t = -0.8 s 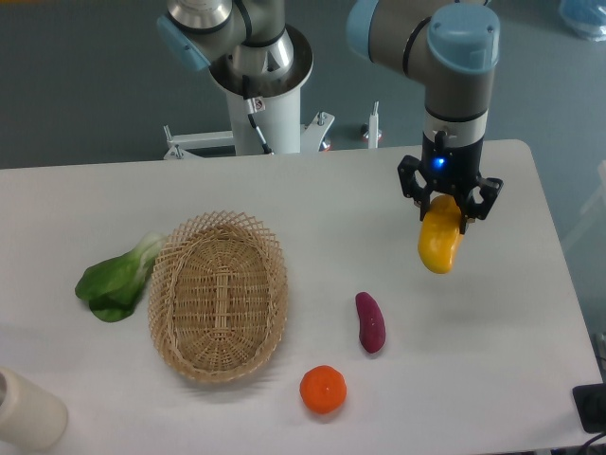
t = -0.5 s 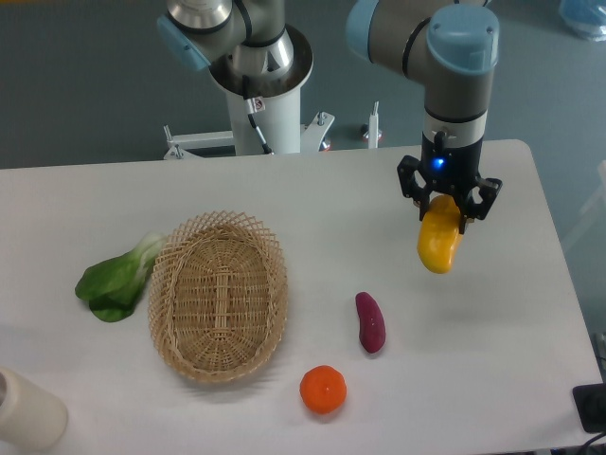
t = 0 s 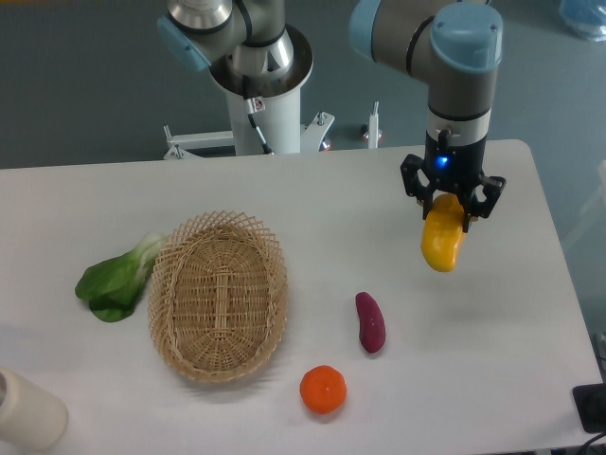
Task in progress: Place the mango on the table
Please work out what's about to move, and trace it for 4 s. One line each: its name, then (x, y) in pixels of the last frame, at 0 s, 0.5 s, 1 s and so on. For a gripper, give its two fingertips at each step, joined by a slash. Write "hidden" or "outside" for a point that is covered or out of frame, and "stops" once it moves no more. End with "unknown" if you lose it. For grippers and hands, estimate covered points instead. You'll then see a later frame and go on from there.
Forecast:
yellow mango: (443, 232) (441, 235) (439, 238) (443, 241) (454, 254) (439, 271) (426, 278) (421, 282) (421, 283)
gripper: (463, 227)/(432, 218) (458, 231)/(428, 221) (455, 235)/(425, 224) (459, 235)/(429, 225) (476, 246)/(447, 234) (455, 264)/(429, 253) (437, 271)/(411, 261) (437, 272)/(410, 262) (461, 275)/(413, 257)

